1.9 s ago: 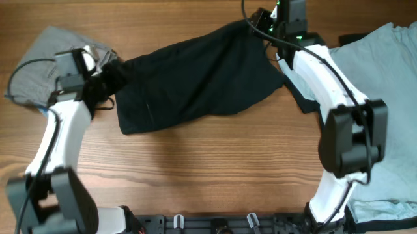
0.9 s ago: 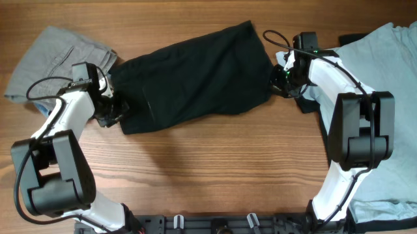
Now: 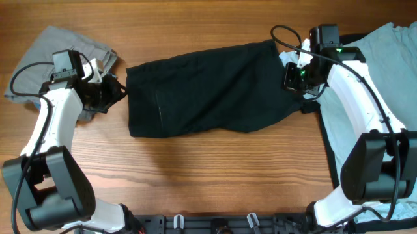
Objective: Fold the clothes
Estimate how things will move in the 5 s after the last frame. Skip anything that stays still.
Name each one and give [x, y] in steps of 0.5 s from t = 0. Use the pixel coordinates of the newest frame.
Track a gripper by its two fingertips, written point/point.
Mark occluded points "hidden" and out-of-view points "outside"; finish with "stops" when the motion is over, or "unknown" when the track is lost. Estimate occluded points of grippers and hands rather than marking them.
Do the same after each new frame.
robot's left gripper: [119, 97]/[128, 91] [154, 84]/[154, 84] [140, 83]/[142, 83] [120, 89]/[144, 78] [117, 90]/[144, 76] [117, 90]/[144, 76] [117, 90]/[144, 76] [117, 90]/[144, 76] [117, 89]/[144, 76] [118, 93]/[144, 80] [110, 95]/[140, 82]
robot's right gripper: [283, 86]/[283, 86] [273, 96]/[273, 96] [275, 116]/[276, 117] [270, 99]/[281, 102] [265, 87]/[284, 92] stops

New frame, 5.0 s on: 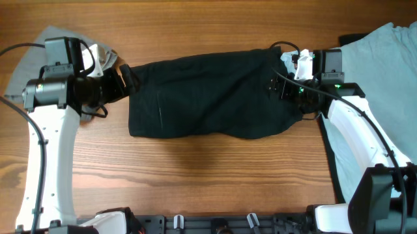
black shorts: [214, 95] [214, 95] [214, 95] [216, 95] [219, 96] [180, 113] [190, 113] [194, 114] [194, 111] [206, 106] [207, 97]
robot's left gripper: [110, 95]/[140, 82] [110, 97]/[139, 84] [115, 98]/[143, 86] [128, 109]/[153, 100] [155, 99]/[156, 99] [114, 77]/[115, 77] [187, 86]/[191, 87] [169, 89]/[199, 87] [152, 69]/[153, 69] [185, 112]/[188, 112] [180, 96]/[180, 96]
robot's right gripper: [264, 85]/[285, 90] [264, 80]/[285, 86] [271, 95]/[274, 96] [269, 109]/[270, 109] [269, 110]/[270, 111] [276, 91]/[277, 91] [276, 90]/[277, 91] [262, 90]/[273, 93] [209, 103]/[209, 103] [235, 95]/[235, 95] [239, 87]/[241, 87]

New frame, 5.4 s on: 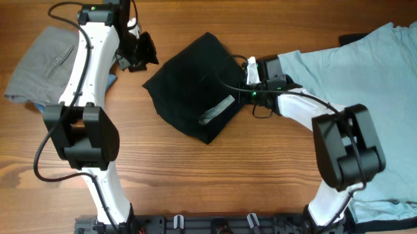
black shorts: [197, 88] [200, 90] [201, 90] [202, 90] [202, 93] [155, 68] [104, 48] [70, 44] [66, 54] [62, 65] [60, 70]
robot's left gripper: [148, 70]/[159, 64] [145, 85]/[161, 79] [140, 102]/[166, 90] [170, 123]/[187, 103] [192, 112]/[196, 109] [157, 95]/[158, 94] [76, 7]/[76, 6] [53, 32]/[53, 31] [40, 88]/[57, 65] [20, 92]/[20, 91] [56, 96]/[63, 88]
robot's right gripper: [232, 94]/[234, 94] [234, 93]/[237, 93] [231, 93]/[233, 93] [230, 93]/[233, 93] [230, 94]/[232, 94] [232, 79]/[235, 79] [234, 79]/[237, 79] stops

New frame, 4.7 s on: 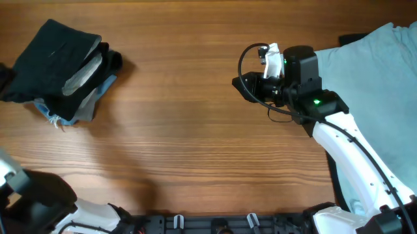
robot's left gripper: [16, 71]/[16, 71] [57, 100]/[67, 89] [35, 80]/[72, 64] [51, 148]/[102, 140] [47, 159]/[100, 150] stops
robot's right gripper: [233, 82]/[239, 82] [234, 81]/[238, 81] [262, 78]/[267, 77] [272, 93]/[289, 87] [262, 96]/[296, 82] [271, 89]/[308, 78] [313, 108]/[357, 106] [303, 119]/[334, 122] [294, 119]/[332, 113] [290, 123]/[327, 116] [290, 122]/[326, 116]

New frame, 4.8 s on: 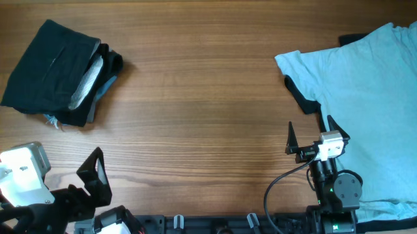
robot's left gripper: [46, 160]/[100, 150] [46, 160]/[100, 150] [32, 142]/[90, 134] [84, 106]/[128, 112] [107, 120]/[145, 127] [120, 121]/[154, 130] stops

